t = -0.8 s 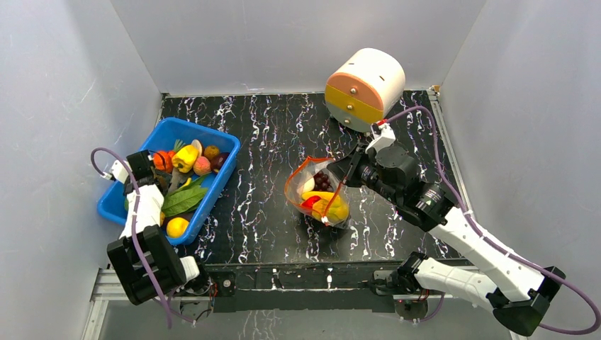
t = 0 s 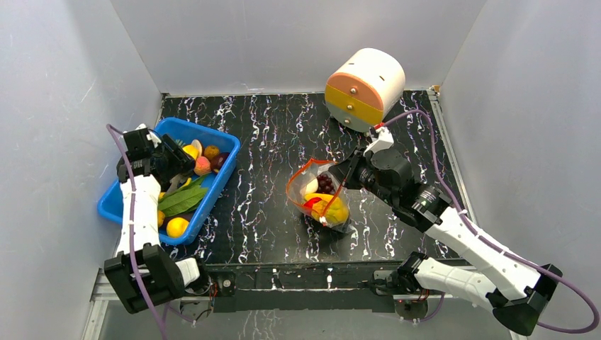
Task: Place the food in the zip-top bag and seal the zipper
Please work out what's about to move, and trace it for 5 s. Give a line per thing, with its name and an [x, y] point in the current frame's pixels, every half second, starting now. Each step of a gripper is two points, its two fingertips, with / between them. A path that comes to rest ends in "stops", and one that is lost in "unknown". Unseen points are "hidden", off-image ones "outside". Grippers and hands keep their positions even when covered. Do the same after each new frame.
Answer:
dark purple plum: [220, 162] [229, 152] [243, 148] [270, 161] [285, 172] [297, 177] [301, 181] [296, 187] [291, 190] stops
clear zip-top bag with orange zipper: [319, 194] [315, 194] [310, 193] [305, 191] [305, 191] [304, 191] [302, 192] [299, 196] stops
robot's left gripper: [180, 170]/[191, 160] [212, 153]/[221, 147] [237, 147]/[244, 144] [271, 166]/[277, 166] [286, 178]/[294, 178] [282, 174]/[295, 175] [270, 169]/[283, 173] [264, 177]/[276, 181] [269, 179]/[277, 182] [275, 179]/[275, 179] [267, 167]/[267, 167]
robot's right gripper: [330, 168]/[330, 168] [325, 167]/[325, 167] [315, 164]/[315, 164] [309, 162]/[309, 162] [308, 162]/[308, 162] [309, 162]/[309, 162] [307, 166]/[307, 166] [294, 174]/[294, 174] [293, 174]/[293, 174] [293, 172]/[294, 172] [308, 174]/[317, 168]

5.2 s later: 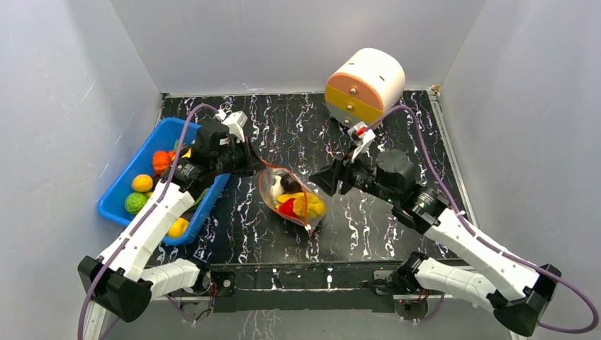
dark purple plum: [290, 183] [288, 176] [286, 172] [284, 172] [284, 172] [282, 180] [280, 188] [280, 191] [280, 191] hidden hidden
clear zip-top bag with orange zipper: [293, 197] [289, 189] [286, 183] [286, 183] [284, 182] [283, 189] [282, 196] [283, 198] stops
robot's left gripper: [266, 166]/[266, 166] [265, 147]/[265, 147] [263, 146]/[263, 146] [261, 147]/[261, 147] [260, 147]/[260, 147] [251, 140]/[260, 139] [260, 150]/[269, 166] [279, 184]/[279, 201] [296, 198]/[294, 211] [305, 205]/[303, 215] [303, 208]/[303, 209]
robot's right gripper: [310, 176]/[319, 170] [311, 200]/[319, 191] [296, 220]/[306, 208] [301, 215]/[309, 206] [296, 211]/[300, 207] [309, 203]/[309, 203] [303, 210]/[303, 210] stops

